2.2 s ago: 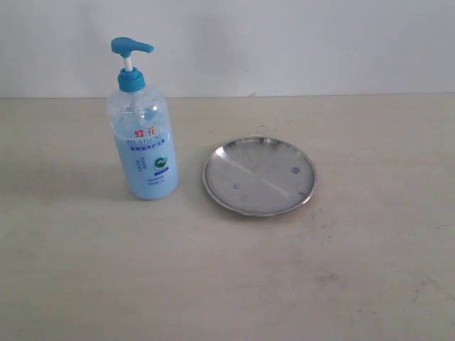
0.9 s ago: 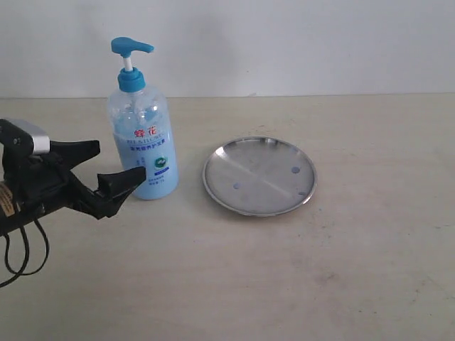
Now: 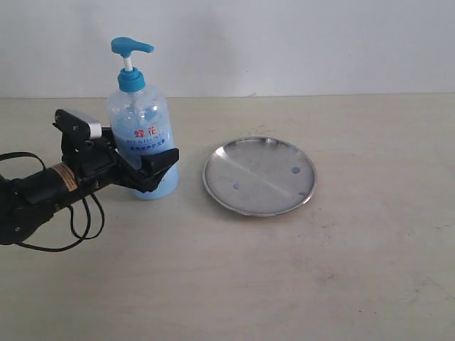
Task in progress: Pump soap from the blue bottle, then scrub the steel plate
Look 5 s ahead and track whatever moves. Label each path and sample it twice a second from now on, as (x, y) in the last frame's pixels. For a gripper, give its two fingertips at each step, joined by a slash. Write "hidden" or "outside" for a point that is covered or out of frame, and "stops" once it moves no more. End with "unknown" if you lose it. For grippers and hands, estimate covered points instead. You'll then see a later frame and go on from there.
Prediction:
blue pump soap bottle: (143, 129) (142, 128) (140, 126) (139, 126) (144, 126) (155, 125) (167, 125) (173, 123) (175, 119) stops
robot's left gripper: (137, 131)/(177, 153) (133, 129)/(178, 143) (138, 129)/(174, 141) (140, 130)/(175, 142) (141, 130)/(176, 144) (163, 124)/(194, 151) (166, 124)/(195, 153) (168, 115)/(197, 146) stops
robot's right gripper: outside outside outside outside outside outside (396, 31)/(396, 31) (167, 71)/(167, 71) (213, 89)/(213, 89) (209, 89)/(209, 89) (208, 54)/(208, 54)

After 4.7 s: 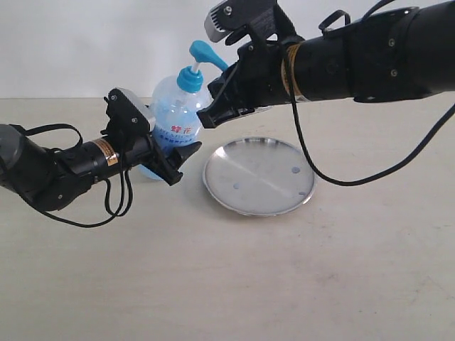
blue pump soap bottle: (176, 118) (176, 118) (176, 118) (176, 118) (173, 117) (170, 116) (164, 115) (157, 114) (152, 113) stops
robot's left gripper: (168, 113)/(197, 145) (168, 113)/(197, 145) (168, 113)/(197, 145) (168, 113)/(197, 145) (166, 113)/(196, 143) (163, 112)/(194, 142) (162, 111)/(192, 141) (159, 112)/(192, 137) (150, 114)/(186, 128) (146, 106)/(191, 124) (119, 44)/(172, 65)
robot's right gripper: (210, 87)/(210, 87) (207, 51)/(207, 51) (215, 50)/(215, 50) (203, 37)/(203, 37) (194, 44)/(194, 44) (186, 52)/(186, 52) (185, 59)/(185, 59) (187, 50)/(187, 50) outside outside outside

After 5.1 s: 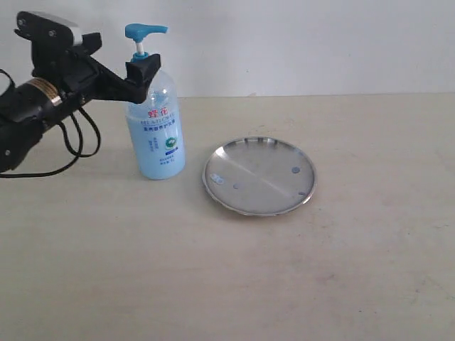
robot's left gripper: (102, 37)/(159, 59) outside outside outside outside outside outside stops
robot's right gripper: outside (416, 183)/(416, 183) (418, 243)/(418, 243) (427, 274)/(427, 274) (428, 274)/(428, 274) (397, 235)/(397, 235) (258, 89)/(258, 89) (287, 170)/(287, 170) (289, 123)/(289, 123) (312, 119)/(312, 119) (299, 137)/(299, 137)

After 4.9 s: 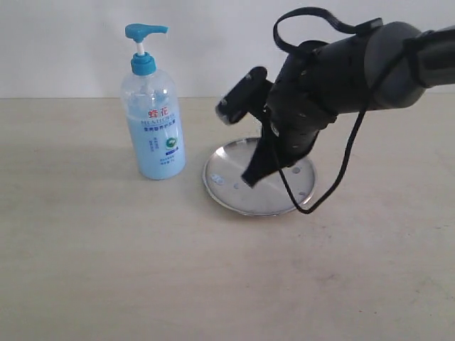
robot's right gripper: (284, 150)/(284, 150) (180, 124)/(180, 124) (252, 136)/(252, 136) (277, 154)/(277, 154) (246, 143)/(246, 143) (338, 54)/(338, 54) outside outside outside outside outside

